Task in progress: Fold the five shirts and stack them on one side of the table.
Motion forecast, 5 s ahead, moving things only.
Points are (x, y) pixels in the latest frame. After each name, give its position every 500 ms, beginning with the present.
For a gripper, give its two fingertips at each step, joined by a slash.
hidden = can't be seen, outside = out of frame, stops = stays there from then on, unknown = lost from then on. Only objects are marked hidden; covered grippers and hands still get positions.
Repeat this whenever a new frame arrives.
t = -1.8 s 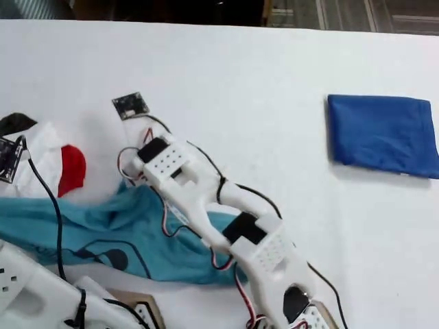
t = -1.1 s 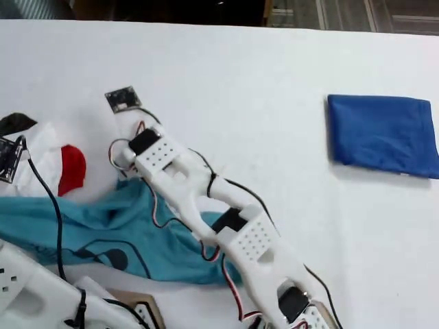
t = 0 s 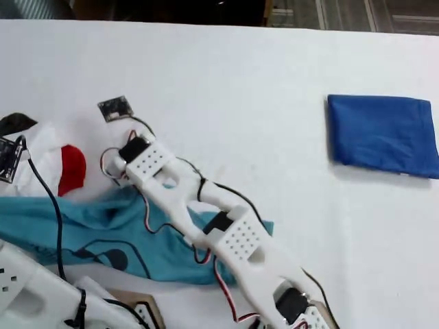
teal printed T-shirt: (127, 236) (128, 230) (163, 189) (196, 178) (228, 166) (250, 171) (250, 209) (261, 204) (237, 168) (227, 163) (218, 158)
left gripper: outside outside (54, 155)/(58, 158) (49, 149)/(53, 154) (44, 144)/(48, 149) (36, 158)/(42, 163) (30, 167)/(36, 172) (16, 167)/(25, 172) (36, 117)/(43, 123) (63, 107)/(68, 112) (89, 98)/(94, 102)
right gripper: (129, 188)/(134, 185) (145, 168)/(150, 165) (235, 88)/(241, 86) (318, 62)/(326, 62) (401, 36)/(411, 38) (428, 58)/(437, 59) (434, 141)/(438, 143) (434, 143)/(438, 145) (396, 14)/(413, 16) (360, 33)/(373, 34) (324, 52)/(332, 52)

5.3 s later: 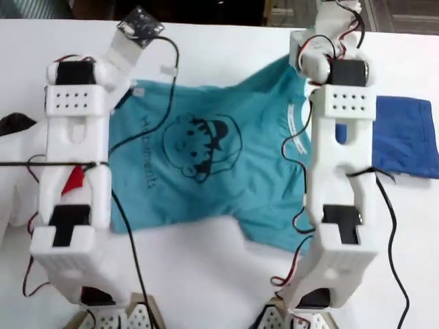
teal printed T-shirt: (213, 156) (213, 165) (216, 172) (220, 179) (222, 183) (224, 186) (224, 186) (224, 186) (221, 186) (221, 181) (218, 175)
left gripper: (105, 92)/(110, 95) (107, 116)/(112, 119) (106, 141)/(110, 144) (105, 169)/(110, 172) (109, 196)/(114, 199) (113, 224)/(118, 227) (101, 200)/(114, 210) (89, 169)/(109, 187) (110, 158)/(128, 173) (120, 151)/(126, 154) (105, 134)/(112, 136)
right gripper: (302, 63)/(308, 63) (298, 84)/(304, 84) (302, 105)/(308, 105) (311, 129)/(317, 129) (313, 164)/(319, 165) (316, 199)/(322, 200) (316, 186)/(331, 187) (320, 167)/(343, 169) (281, 147)/(303, 143) (292, 143)/(298, 142) (292, 136)/(299, 135)

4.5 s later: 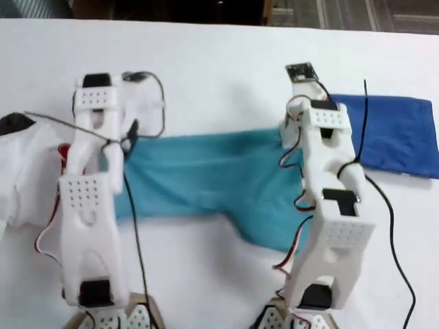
teal printed T-shirt: (221, 181) (218, 175) (217, 175) (216, 175) (212, 174) (209, 172) (207, 171) (207, 172) (207, 173) (207, 172) (206, 168)
left gripper: (120, 151)/(126, 154) (105, 134)/(112, 136) (103, 153)/(116, 162) (100, 168)/(115, 179) (91, 161)/(105, 168) (84, 156)/(98, 163) (81, 157)/(93, 164) (81, 161)/(94, 169) (81, 165)/(94, 173) (84, 172)/(97, 179) (91, 181)/(104, 188)
right gripper: (292, 143)/(298, 142) (292, 136)/(299, 135) (292, 181)/(306, 176) (291, 222)/(310, 213) (291, 232)/(310, 221) (281, 238)/(296, 224) (263, 251)/(272, 233) (264, 249)/(272, 236) (266, 247)/(271, 238) (266, 234)/(270, 228) (265, 203)/(269, 197)

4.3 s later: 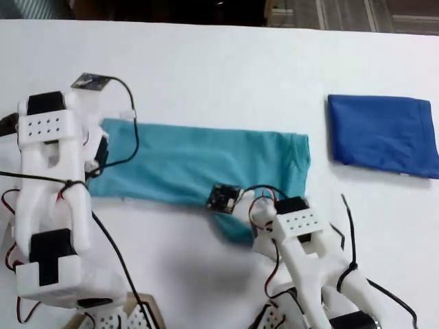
teal printed T-shirt: (207, 174) (207, 170) (206, 165) stops
left gripper: (82, 168)/(94, 176) (88, 177)/(101, 184) (94, 187)/(108, 193) (99, 194)/(113, 199) (97, 192)/(111, 197) stops
right gripper: (267, 246)/(270, 240) (266, 215)/(269, 209) (265, 184)/(268, 179) (264, 159)/(268, 153) (264, 155)/(268, 149) (264, 153)/(268, 147) (265, 152)/(274, 143) (270, 157)/(283, 143) (258, 179)/(268, 169) (246, 161)/(257, 153) (235, 166)/(245, 158)

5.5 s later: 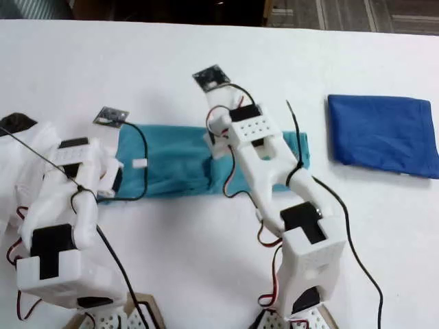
teal printed T-shirt: (204, 162) (204, 162) (204, 162) (199, 164) (199, 164) (202, 164) (201, 167) (184, 155) (207, 159) (226, 160) (227, 164)
left gripper: (99, 190)/(112, 195) (99, 190)/(112, 195) (99, 190)/(114, 195) (81, 168)/(108, 171) (92, 168)/(121, 167) (102, 167)/(122, 167) (110, 171)/(117, 175) (100, 118)/(106, 121) (211, 137)/(216, 141) (242, 151)/(248, 154) (234, 129)/(247, 138)
right gripper: (219, 155)/(229, 149) (279, 171)/(288, 168) (297, 160)/(307, 158) (313, 164)/(322, 162) (311, 169)/(321, 168) (311, 169)/(321, 168) (336, 208)/(346, 208) (341, 250)/(348, 252) (335, 258)/(343, 259) stops

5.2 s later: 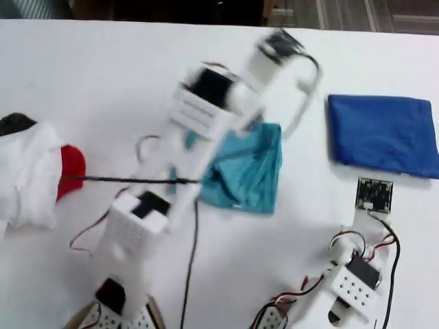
left gripper: (231, 121)/(247, 131) (115, 118)/(135, 126) (81, 188)/(98, 192) (83, 229)/(96, 231) stops
right gripper: (335, 258)/(342, 259) (298, 210)/(306, 209) (246, 163)/(255, 160) (227, 166)/(235, 162) (228, 188)/(235, 184) (236, 196)/(242, 191) (239, 200)/(244, 195) (252, 195)/(258, 191) (265, 191)/(271, 186) (275, 182)/(282, 177) (274, 154)/(284, 149)

